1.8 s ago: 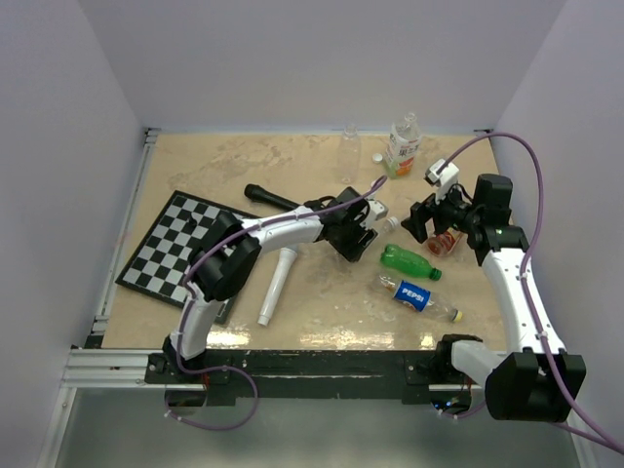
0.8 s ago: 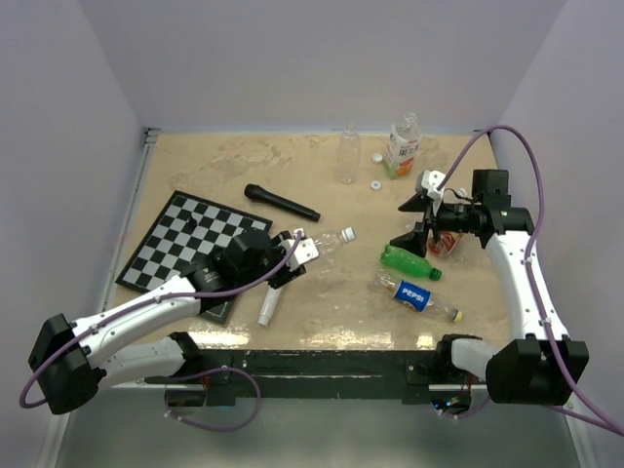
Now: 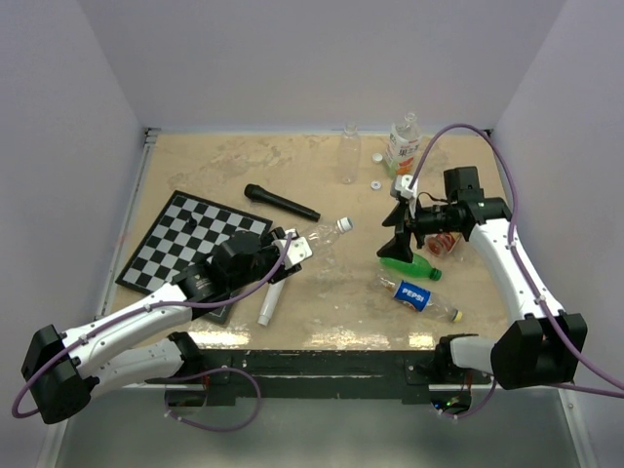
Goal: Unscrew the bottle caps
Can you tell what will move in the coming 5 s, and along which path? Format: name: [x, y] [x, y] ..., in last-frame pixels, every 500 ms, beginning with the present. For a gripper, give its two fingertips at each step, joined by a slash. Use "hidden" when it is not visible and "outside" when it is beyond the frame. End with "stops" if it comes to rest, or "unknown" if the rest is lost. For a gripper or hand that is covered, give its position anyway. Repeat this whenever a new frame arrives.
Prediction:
clear plastic bottle: [317, 239] [318, 240] [319, 241] [319, 242] [320, 243] [320, 244] [320, 246] [321, 247] [321, 249] [323, 251] [325, 253]
white bottle cap: [345, 224] [346, 226] [347, 227] [347, 229] [348, 231] [348, 232] [349, 234] [350, 236] [352, 238] [355, 241] [358, 245]
robot's left gripper: [288, 242]/[297, 260] [289, 243]/[297, 261] [291, 245]/[299, 262] [292, 246]/[300, 263] [292, 251]/[299, 269] [293, 248]/[301, 267] [295, 250]/[302, 269] stops
robot's right gripper: [378, 253]/[383, 225] [364, 245]/[368, 221] [352, 241]/[353, 220] [349, 235]/[349, 222] [351, 241]/[349, 233] [354, 239]/[347, 221] [364, 243]/[362, 212] [353, 242]/[361, 222] [350, 244]/[353, 236] [352, 242]/[353, 239] [361, 248]/[359, 237]

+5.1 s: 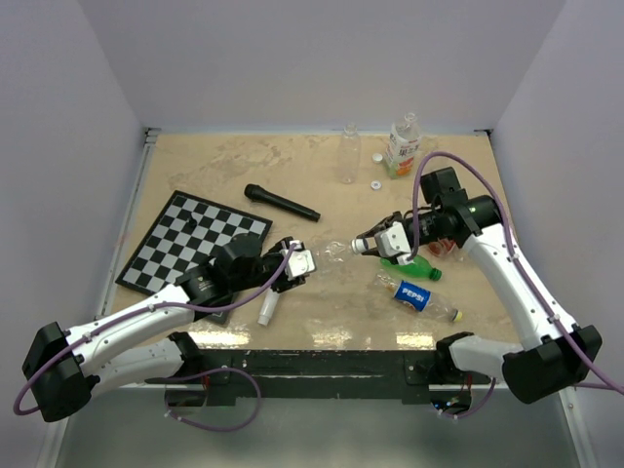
robot's right gripper: [362, 249]/[359, 239] [360, 251]/[355, 240] [370, 256]/[362, 220] [382, 260]/[379, 223] [363, 257]/[365, 229] [358, 256]/[359, 238] [356, 251]/[357, 236] [355, 248]/[355, 240] [362, 249]/[359, 236] [366, 246]/[360, 235] [372, 251]/[363, 221]

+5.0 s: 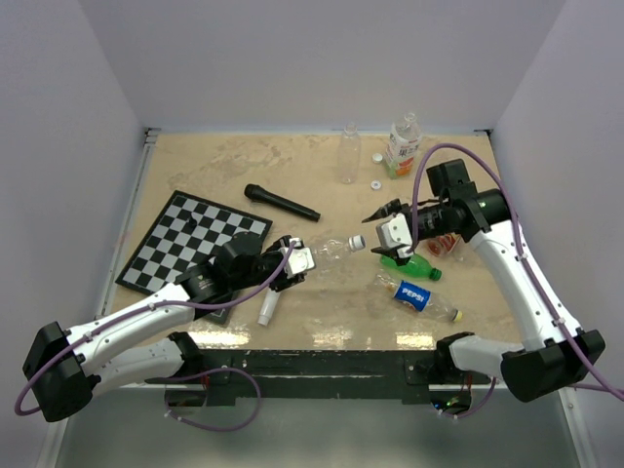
robot's right gripper: [372, 250]/[363, 222] [382, 261]/[376, 222] [382, 271]/[380, 235] [379, 265]/[378, 236] [357, 256]/[358, 234] [354, 244]/[354, 238] [363, 246]/[360, 235] [366, 241]/[361, 230] [366, 242]/[362, 231] [365, 243]/[361, 233] [375, 247]/[368, 219]

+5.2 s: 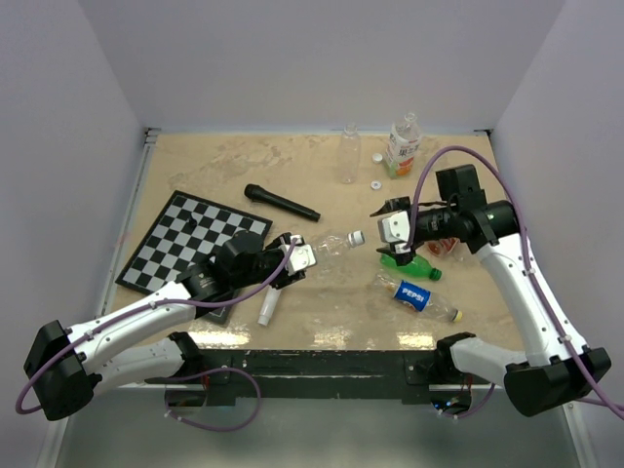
white bottle cap: [357, 238] [357, 237] [357, 237] [356, 238] [355, 238] [355, 238] [358, 238] [365, 234] [380, 229] [402, 219] [421, 206]
robot's right gripper: [377, 249]/[371, 216] [394, 245]/[394, 209] [384, 255]/[385, 223] [375, 255]/[378, 229] [357, 249]/[360, 227] [356, 242]/[357, 233] [361, 243]/[360, 233] [368, 240]/[365, 227] [379, 236]/[375, 223] [394, 228]/[392, 216] [420, 210]/[425, 200]

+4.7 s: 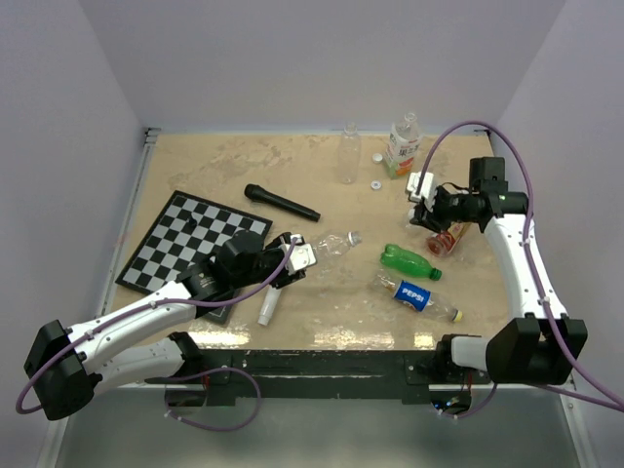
white bottle cap: [412, 214] [429, 199] [425, 198] [422, 198] [419, 196] [419, 194] [419, 197] [420, 198] hidden hidden hidden
robot's right gripper: [412, 220]/[414, 209] [424, 197]/[431, 190] [422, 196]/[429, 190] [417, 198]/[424, 193] [413, 192]/[420, 189] [413, 190]/[421, 188] [412, 192]/[423, 189] [419, 192]/[433, 185] [408, 213]/[417, 187] [354, 262]/[343, 226] [330, 259]/[320, 227]

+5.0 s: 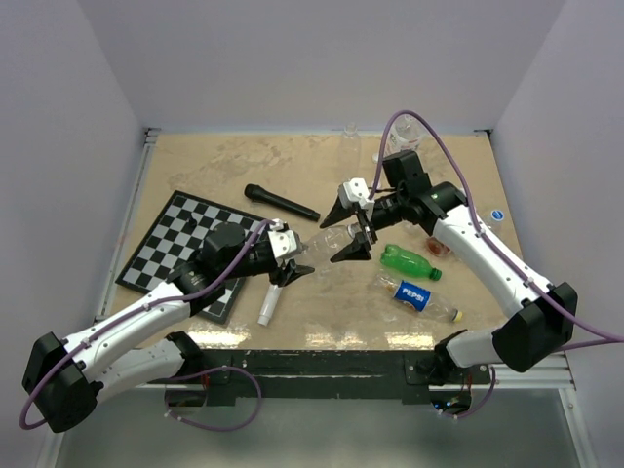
clear plastic bottle: [325, 245] [323, 244] [321, 242] [327, 233] [362, 193] [386, 182] [410, 171] [430, 161] stops
robot's left gripper: [308, 248]/[314, 268] [308, 246]/[314, 266] [309, 247]/[314, 266] [301, 233]/[315, 268] [265, 211]/[293, 241] [265, 216]/[292, 245] stops
robot's right gripper: [330, 259]/[320, 227] [329, 259]/[318, 227] [327, 256]/[318, 232] [329, 248]/[322, 223] [377, 194]/[387, 174] [429, 168]/[448, 158] [427, 151]/[445, 145] stops

